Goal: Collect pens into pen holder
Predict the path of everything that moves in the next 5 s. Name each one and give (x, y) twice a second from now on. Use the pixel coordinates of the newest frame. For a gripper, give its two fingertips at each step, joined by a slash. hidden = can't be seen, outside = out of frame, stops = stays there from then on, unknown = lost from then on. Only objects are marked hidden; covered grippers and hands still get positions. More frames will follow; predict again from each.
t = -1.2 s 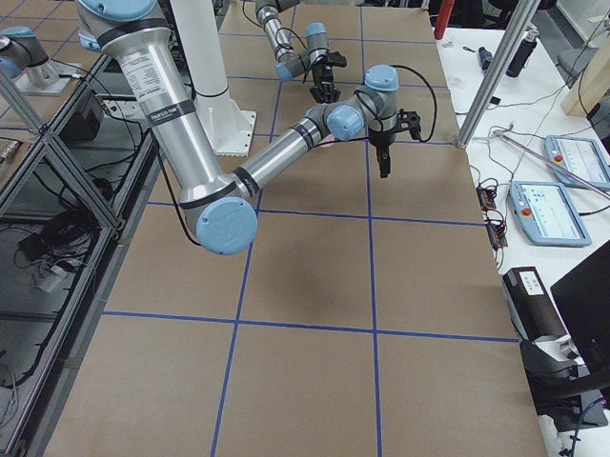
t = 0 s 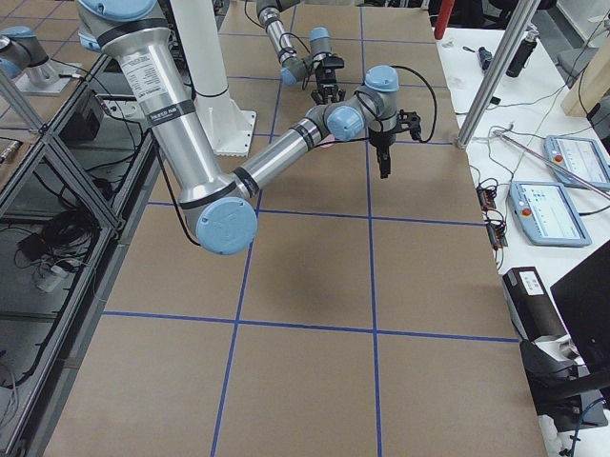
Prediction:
robot's left gripper: (335, 116)/(329, 117) (344, 111)/(323, 112) (364, 100)/(345, 102) (389, 65)/(375, 68) (398, 33)/(386, 38) (389, 7)/(381, 13) outside/(361, 7) outside/(349, 4) outside outside outside
robot's right gripper: (380, 156)/(384, 177) (381, 156)/(385, 176) (394, 172)/(402, 193) (393, 229)/(404, 255) (355, 298)/(361, 332) (337, 310)/(338, 346) (340, 304)/(341, 339) (342, 299)/(344, 335) (350, 289)/(351, 324) (350, 288)/(351, 322) (341, 295)/(341, 330)

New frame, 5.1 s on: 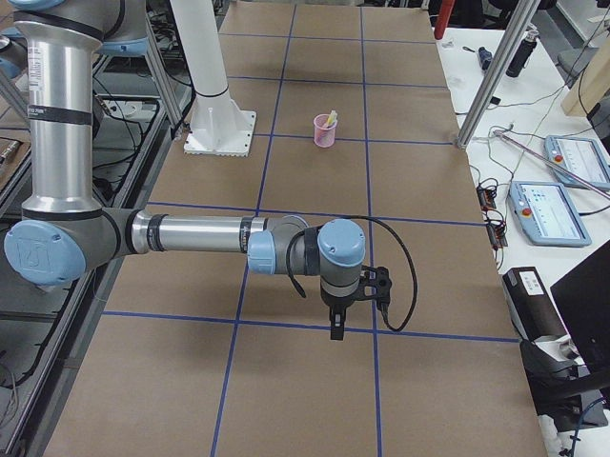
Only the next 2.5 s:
robot's right gripper: (338, 298)/(337, 332) (330, 305)/(328, 340) (325, 309)/(322, 344) stops

